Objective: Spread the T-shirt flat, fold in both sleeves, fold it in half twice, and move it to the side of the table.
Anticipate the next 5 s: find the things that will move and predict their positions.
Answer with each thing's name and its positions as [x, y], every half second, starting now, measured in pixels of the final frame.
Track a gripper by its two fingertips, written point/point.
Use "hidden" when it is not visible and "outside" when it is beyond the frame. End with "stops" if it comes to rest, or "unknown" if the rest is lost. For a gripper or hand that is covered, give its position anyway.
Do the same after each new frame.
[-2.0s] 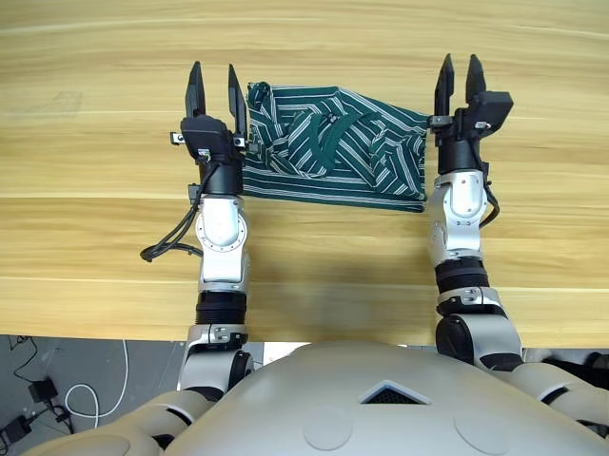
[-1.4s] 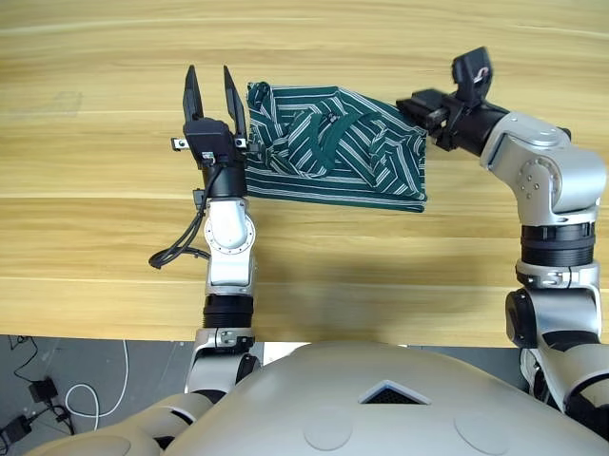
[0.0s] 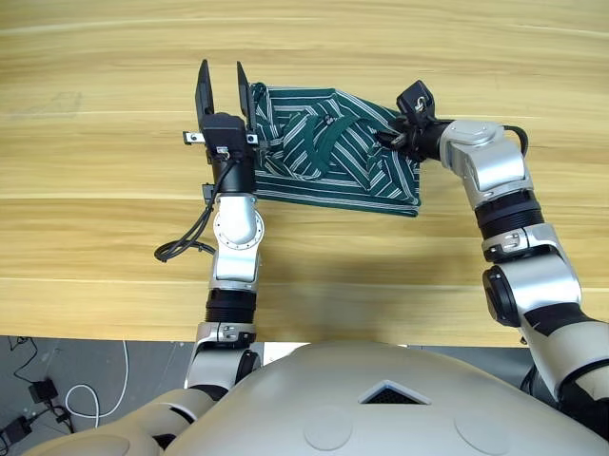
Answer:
left gripper: [206, 59]/[239, 61] [208, 63]/[241, 65] [212, 65]/[245, 66] [214, 65]/[247, 67] [217, 66]/[250, 69] [221, 67]/[253, 70] [223, 68]/[256, 73] [285, 116]/[317, 123] [295, 159]/[321, 167] [298, 154]/[322, 162] [297, 156]/[313, 161]
right gripper: [374, 135]/[388, 121] [370, 139]/[383, 123] [366, 141]/[379, 123] [365, 143]/[376, 127] [365, 144]/[373, 132] [365, 144]/[370, 138] [371, 81]/[375, 74] [363, 63]/[368, 56] [348, 60]/[354, 53] [335, 68]/[339, 61] [331, 70]/[335, 62]

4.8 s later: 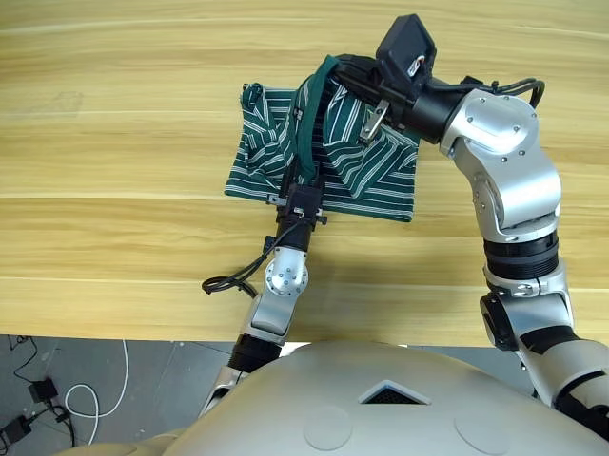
green striped T-shirt: [324, 146] [324, 147] [321, 125] [318, 103] [316, 79] [319, 48] [323, 38] [333, 102] [324, 154] [325, 179] [327, 185]
left gripper: [297, 154]/[321, 162] [297, 160]/[303, 161] outside outside outside outside outside [264, 132]/[266, 137] [272, 219]/[272, 225] [277, 252]/[277, 259] [262, 186]/[273, 207]
right gripper: [332, 67]/[337, 60] [328, 73]/[333, 66] outside outside outside outside outside [422, 108]/[425, 101] [405, 203]/[408, 197] [397, 256]/[399, 249] [391, 204]/[400, 192]

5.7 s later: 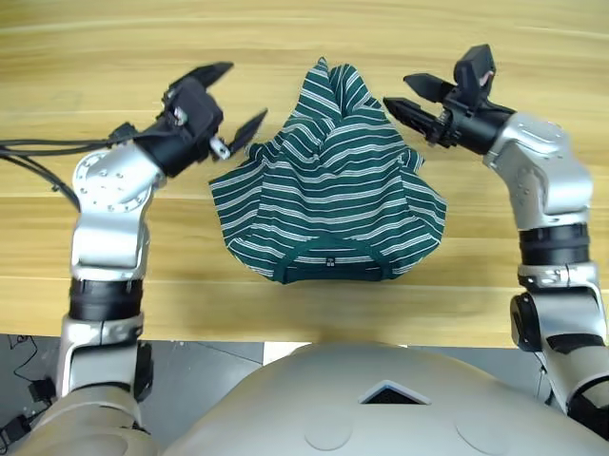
green striped T-shirt: [329, 189] [330, 188] [330, 187] [332, 186] [336, 184] [337, 183] [338, 182] [321, 180] [333, 192] [331, 199] [328, 204]
left gripper: [233, 64]/[267, 109] [245, 74]/[274, 122] [258, 85]/[281, 134] [223, 60]/[255, 98] [158, 10]/[207, 31] [207, 41]/[240, 70] [285, 93]/[293, 136] [226, 107]/[240, 146] [245, 137]/[261, 177] [228, 82]/[256, 123] [213, 42]/[251, 84]
right gripper: [383, 99]/[403, 78] [386, 106]/[407, 87] [389, 114]/[410, 95] [399, 117]/[421, 99] [413, 118]/[436, 100] [412, 118]/[435, 102] [408, 118]/[430, 103] [407, 121]/[430, 104] [413, 138]/[434, 118] [398, 114]/[419, 91] [386, 97]/[407, 72]

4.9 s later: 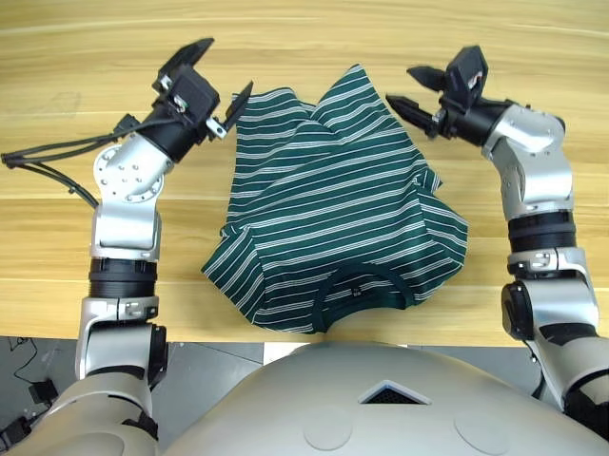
green striped T-shirt: [329, 204] [324, 201] [319, 197] [315, 195] [314, 193] [313, 193] [313, 193] [313, 193] [315, 191] [336, 179] [345, 175]
left gripper: [213, 39]/[252, 81] [213, 55]/[246, 97] [213, 72]/[239, 114] [202, 75]/[228, 113] [148, 28]/[197, 42] [129, 0]/[194, 0] [145, 0]/[214, 0] [157, 0]/[225, 0] [159, 0]/[229, 0] [160, 0]/[230, 0] [164, 0]/[234, 0]
right gripper: [386, 95]/[407, 69] [385, 105]/[406, 82] [384, 115]/[405, 94] [378, 119]/[399, 100] [355, 102]/[375, 80] [346, 91]/[363, 67] [416, 82]/[439, 60] [356, 101]/[375, 76] [349, 117]/[357, 96] [387, 114]/[402, 95] [412, 109]/[437, 95]

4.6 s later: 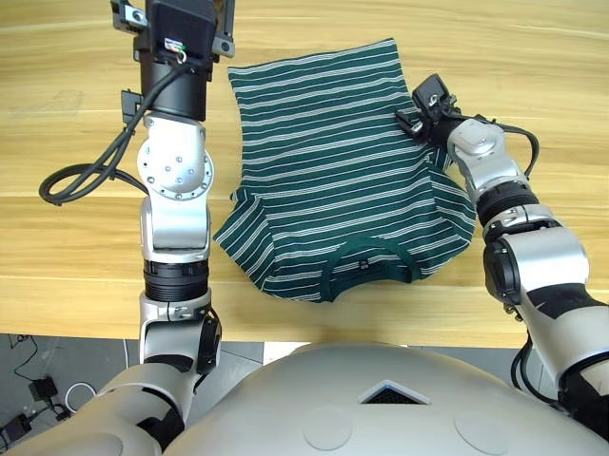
green striped T-shirt: [342, 176] [345, 175] [347, 174] [357, 170] [364, 167] stops
left gripper: [160, 0]/[230, 0] [163, 0]/[234, 0] [164, 0]/[235, 0] [172, 0]/[242, 0] [172, 7]/[242, 8] [144, 44]/[211, 51] [152, 124]/[202, 126] [205, 209]/[231, 197] [230, 203]/[249, 194] [236, 206]/[245, 202] [239, 205]/[244, 203]
right gripper: [396, 112]/[414, 94] [412, 108]/[436, 93] [413, 105]/[435, 86] [418, 105]/[435, 83] [432, 93]/[447, 72] [478, 35]/[505, 27] [509, 0]/[544, 0] [510, 0]/[544, 0] [504, 0]/[537, 0] [504, 0]/[537, 0] [494, 0]/[525, 6]

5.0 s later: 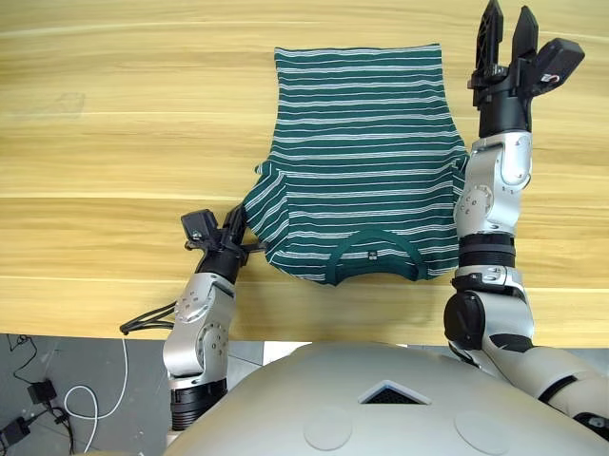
left gripper: [239, 205]/[244, 203] [276, 187]/[281, 186] [315, 215]/[319, 218] [325, 215]/[339, 225] [197, 154]/[221, 154] [84, 100]/[116, 88] [99, 101]/[132, 90] [105, 100]/[138, 90] [120, 106]/[152, 97] [143, 116]/[174, 108] [157, 123]/[187, 117]
right gripper: [494, 0]/[525, 6] [479, 0]/[510, 7] [476, 2]/[506, 9] [466, 11]/[498, 16] [521, 79]/[546, 78] [555, 155]/[576, 145] [506, 202]/[528, 181] [482, 218]/[500, 193] [456, 214]/[473, 187] [444, 211]/[459, 182] [447, 212]/[463, 185]

